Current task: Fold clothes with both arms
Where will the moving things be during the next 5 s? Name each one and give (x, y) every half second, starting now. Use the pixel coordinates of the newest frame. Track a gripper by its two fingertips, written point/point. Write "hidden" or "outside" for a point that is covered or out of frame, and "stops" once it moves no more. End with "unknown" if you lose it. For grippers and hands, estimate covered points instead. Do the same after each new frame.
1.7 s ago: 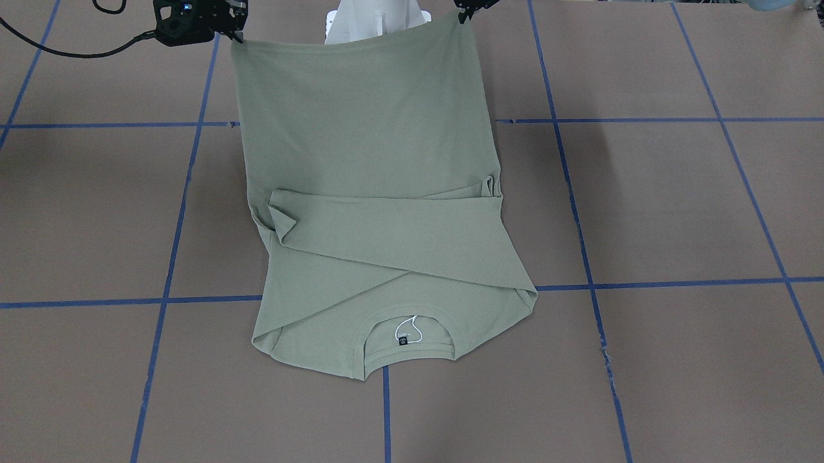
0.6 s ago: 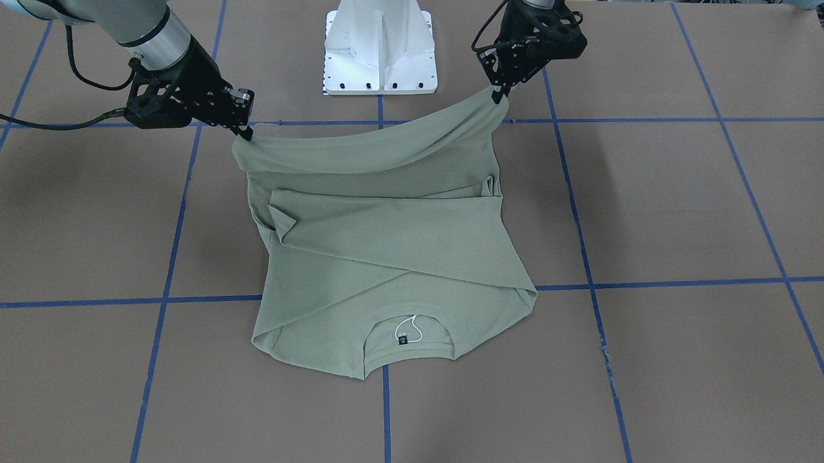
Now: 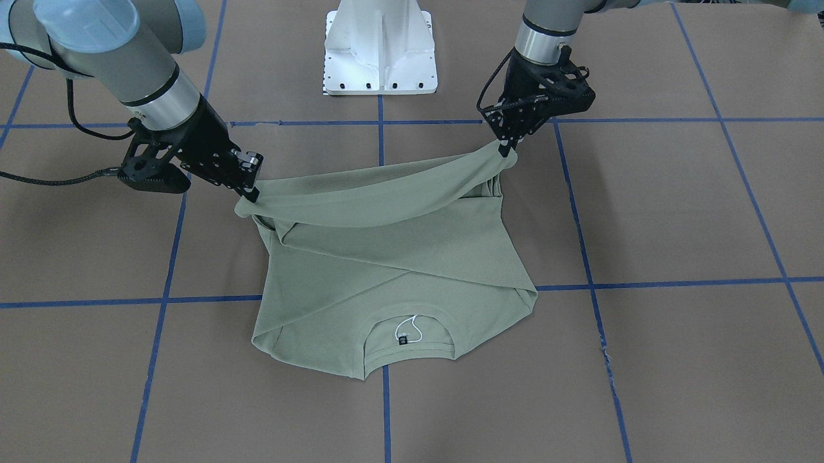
robot's left gripper: (506, 156)/(504, 156) (524, 217)/(522, 217) (535, 240)/(532, 241) (539, 268)/(536, 269) (542, 282)/(540, 283) (535, 286)/(533, 287) (534, 290)/(531, 291) (557, 282)/(519, 294) (559, 274)/(517, 286) (557, 262)/(514, 274) (556, 259)/(512, 271)
robot's right gripper: (254, 199)/(252, 198) (252, 240)/(250, 240) (266, 289)/(264, 289) (254, 317)/(252, 316) (252, 325)/(250, 324) (259, 338)/(257, 337) (269, 344)/(253, 339) (284, 338)/(239, 326) (277, 268)/(233, 262) (268, 226)/(227, 222) (279, 221)/(241, 218)

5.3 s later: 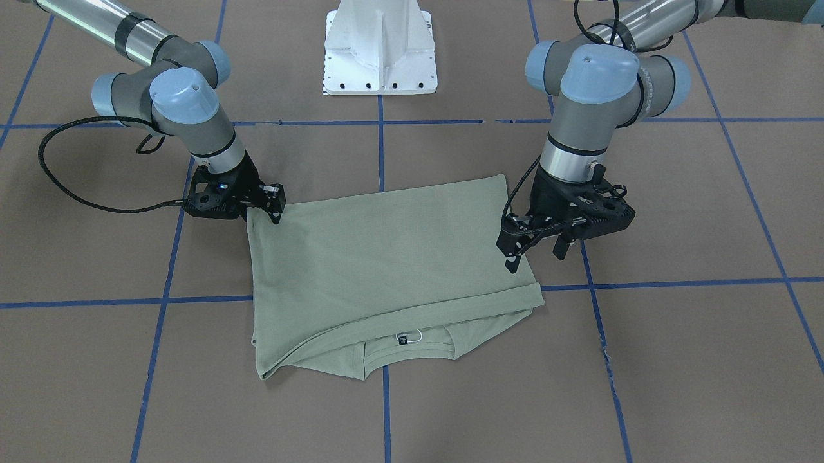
green long-sleeved shirt: (386, 275) (359, 261) (332, 247) (302, 219) (282, 188) (280, 177) stops
robot's left gripper: (556, 258)/(512, 270) (556, 258)/(512, 269) (551, 257)/(507, 267) (550, 254)/(505, 264) (551, 253)/(507, 263) (542, 247)/(498, 256) (481, 190)/(441, 196) (438, 155)/(403, 163) (428, 157)/(394, 166) (424, 159)/(392, 169) (415, 160)/(393, 168)
robot's right gripper: (279, 220)/(246, 218) (268, 217)/(265, 217) (232, 200)/(229, 199) (206, 140)/(203, 140) (226, 79)/(223, 79) (245, 70)/(220, 71) (234, 110)/(195, 111) (221, 128)/(182, 129) (223, 132)/(183, 133) stops

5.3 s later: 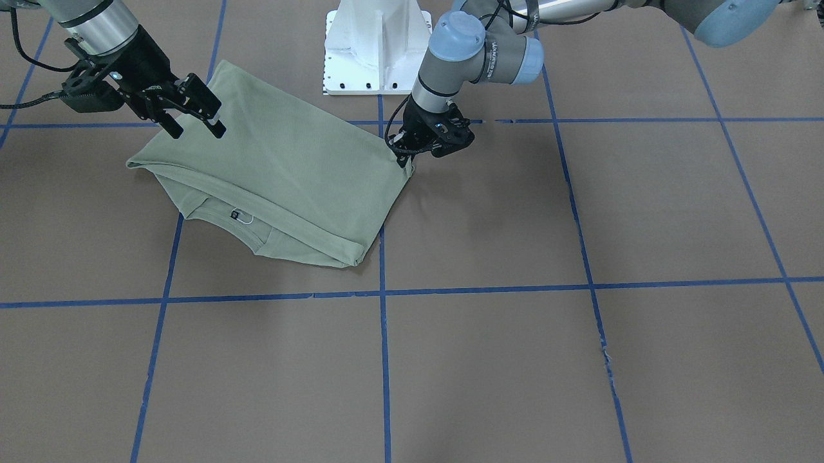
green long-sleeved shirt: (279, 174) (291, 182) (303, 191) (329, 216) (355, 242) (374, 265) (377, 281) stops
robot's left gripper: (406, 163)/(399, 166) (408, 171)/(406, 172) (434, 206)/(433, 207) (468, 254)/(467, 255) (483, 307)/(481, 308) (471, 362)/(469, 363) (450, 392)/(446, 393) (477, 393)/(437, 400) (525, 354)/(476, 358) (567, 288)/(521, 286) (572, 265)/(527, 260)
robot's right gripper: (222, 136)/(182, 137) (221, 136)/(181, 137) (217, 139)/(178, 139) (219, 140)/(180, 141) (219, 141)/(180, 142) (217, 141)/(177, 142) (216, 137)/(177, 138) (220, 139)/(180, 140) (257, 162)/(212, 160) (309, 189)/(261, 191) (325, 185)/(280, 191)

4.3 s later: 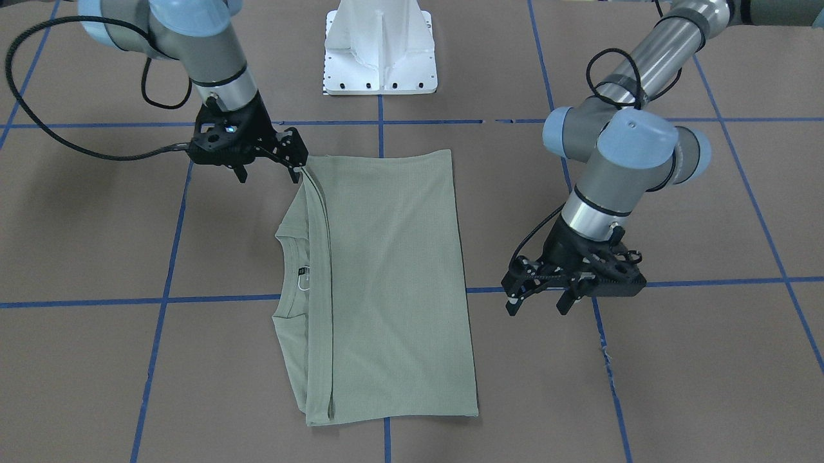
robot's left gripper: (557, 313)/(510, 313) (571, 268)/(526, 264) stops
robot's right gripper: (295, 181)/(247, 181) (321, 187)/(275, 191) (324, 186)/(282, 194) (320, 189)/(279, 198) (317, 191)/(275, 199) (297, 197)/(254, 204) (282, 198)/(236, 205) (306, 217)/(261, 225) (320, 242)/(275, 251) (301, 253)/(255, 261) (289, 254)/(241, 262)

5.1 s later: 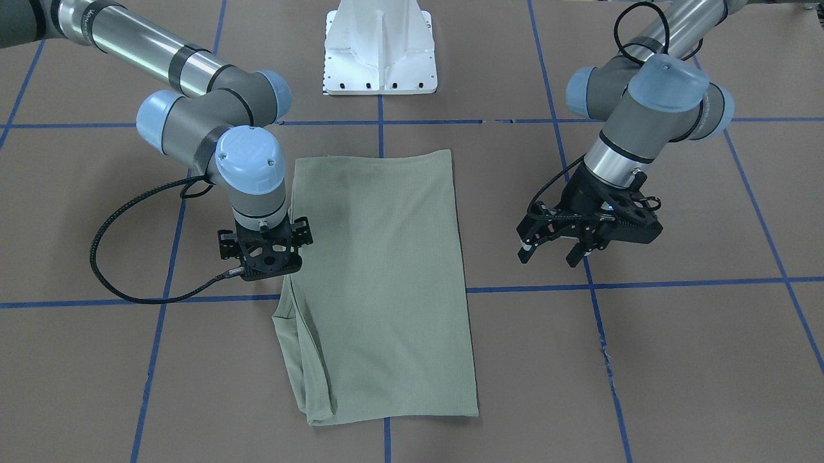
robot's left gripper: (567, 265)/(523, 261) (564, 263)/(520, 259) (558, 258)/(513, 250) (557, 256)/(512, 248) (553, 255)/(508, 247) (547, 255)/(500, 245) stops
robot's right gripper: (293, 252)/(245, 261) (314, 266)/(266, 276) (302, 303)/(253, 317) (300, 314)/(251, 328) (283, 327)/(232, 339) (280, 336)/(228, 348) (317, 357)/(264, 371) (318, 375)/(267, 390) (326, 373)/(275, 388) (313, 378)/(261, 392) (253, 402)/(196, 418)

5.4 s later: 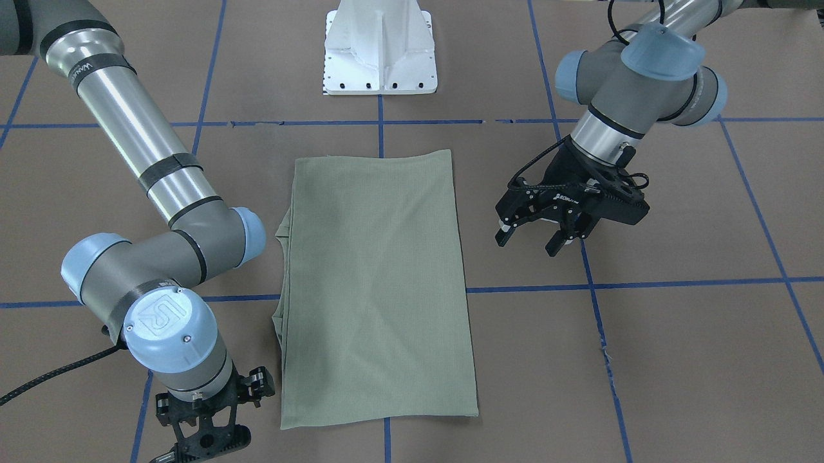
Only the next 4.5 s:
robot's left gripper: (546, 254)/(500, 244) (539, 233)/(496, 224) (499, 194)/(463, 194) (451, 163)/(420, 169) (449, 157)/(419, 166) (454, 157)/(423, 167) (454, 156)/(424, 166) (454, 156)/(425, 166) stops
robot's right gripper: (254, 402)/(195, 419) (273, 356)/(215, 373) (283, 281)/(230, 296) (284, 222)/(234, 233) (284, 203)/(236, 212) (287, 203)/(239, 212) (285, 206)/(236, 214) (283, 207)/(234, 216) stops

